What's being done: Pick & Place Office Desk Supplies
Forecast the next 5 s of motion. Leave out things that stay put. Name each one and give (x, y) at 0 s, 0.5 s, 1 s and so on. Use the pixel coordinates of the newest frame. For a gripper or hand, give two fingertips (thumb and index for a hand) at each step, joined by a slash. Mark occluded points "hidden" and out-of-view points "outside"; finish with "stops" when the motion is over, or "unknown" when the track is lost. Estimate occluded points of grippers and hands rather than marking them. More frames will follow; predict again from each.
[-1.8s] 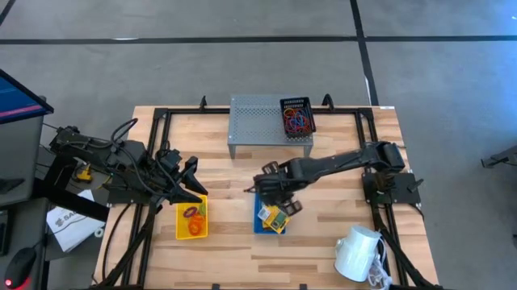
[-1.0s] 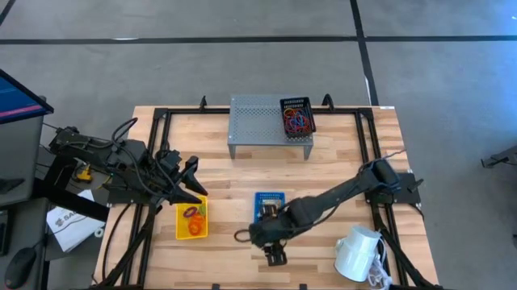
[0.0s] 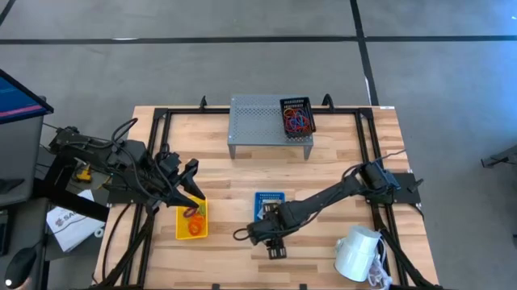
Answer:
blue basket with crayon boxes: (270, 213) (269, 212) (269, 211) (269, 207) (268, 202) (265, 183) (258, 144) (260, 123) (263, 115) stops
robot's right gripper: (269, 242)/(267, 229) (271, 239)/(270, 227) (272, 232)/(272, 231) (275, 235)/(275, 235) (274, 233)/(274, 233) (269, 208)/(269, 208) (262, 166)/(262, 166) (262, 142)/(262, 142) (265, 132)/(265, 132) stops

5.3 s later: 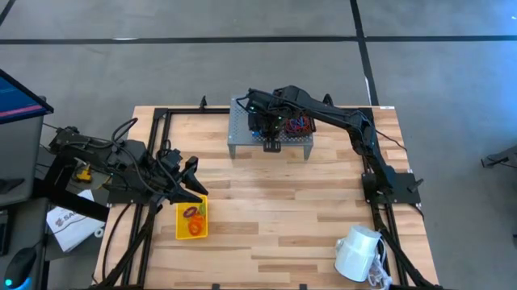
robot's left gripper: (208, 194)/(203, 201) (208, 194)/(203, 200) (208, 194)/(203, 200) (208, 194)/(203, 200) (208, 194)/(203, 200) (208, 194)/(203, 200) (208, 194)/(203, 200) (208, 194)/(203, 200) (205, 196)/(199, 202) (205, 208)/(199, 214) (193, 222)/(192, 228)
robot's right gripper: (265, 135)/(265, 135) (265, 138)/(265, 138) (264, 138)/(264, 138) (265, 138)/(265, 138) (266, 138)/(266, 138) (270, 136)/(270, 136) (269, 137)/(269, 137) (270, 142)/(270, 136) (270, 145)/(270, 135) (268, 139)/(270, 130) (295, 138)/(298, 130)

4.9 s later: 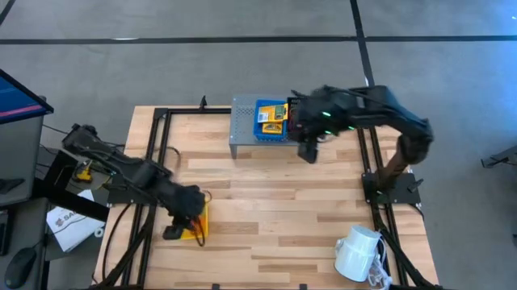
yellow basket with coil bands: (191, 217) (191, 217) (191, 217) (192, 217) (191, 218) (186, 215) (179, 203) (190, 168) (210, 137) (227, 120) (231, 120)
robot's left gripper: (198, 224)/(195, 231) (193, 232)/(193, 239) (202, 230)/(202, 241) (203, 231)/(203, 241) (199, 234)/(198, 243) (193, 234)/(193, 235) (189, 220)/(189, 220) (201, 186)/(201, 186) (221, 154)/(221, 154) (232, 141)/(232, 141) (239, 138)/(239, 138)
robot's right gripper: (288, 138)/(290, 130) (315, 146)/(317, 140) stops

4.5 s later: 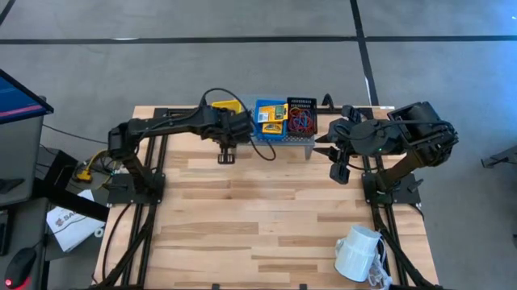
yellow basket with coil bands: (227, 120) (231, 120) (235, 121) (239, 121) stops
robot's left gripper: (232, 141)/(232, 141) (239, 138)/(239, 138) (242, 139)/(242, 139) (245, 141)/(245, 141) (246, 140)/(246, 140) (247, 138)/(247, 141) (248, 139)/(248, 146) (245, 130)/(245, 141) (230, 119)/(232, 130) (197, 143)/(194, 152) (204, 169)/(200, 178)
robot's right gripper: (314, 148)/(316, 141) (314, 148)/(316, 141) (315, 153)/(316, 146) (315, 153)/(316, 146) (315, 154)/(316, 147) (315, 154)/(316, 147) (315, 156)/(316, 149) (315, 156)/(316, 149) (324, 142)/(325, 137) (354, 148)/(355, 144) (343, 175)/(342, 172)

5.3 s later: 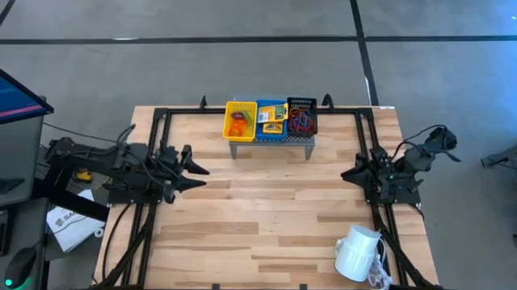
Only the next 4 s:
human hand: outside outside outside outside outside outside (25, 277)/(7, 276) (29, 273)/(16, 259) (29, 273)/(16, 259)
robot's right gripper: (342, 179)/(341, 176) (343, 176)/(342, 173) (337, 181)/(336, 178) (333, 186)/(332, 182) stops

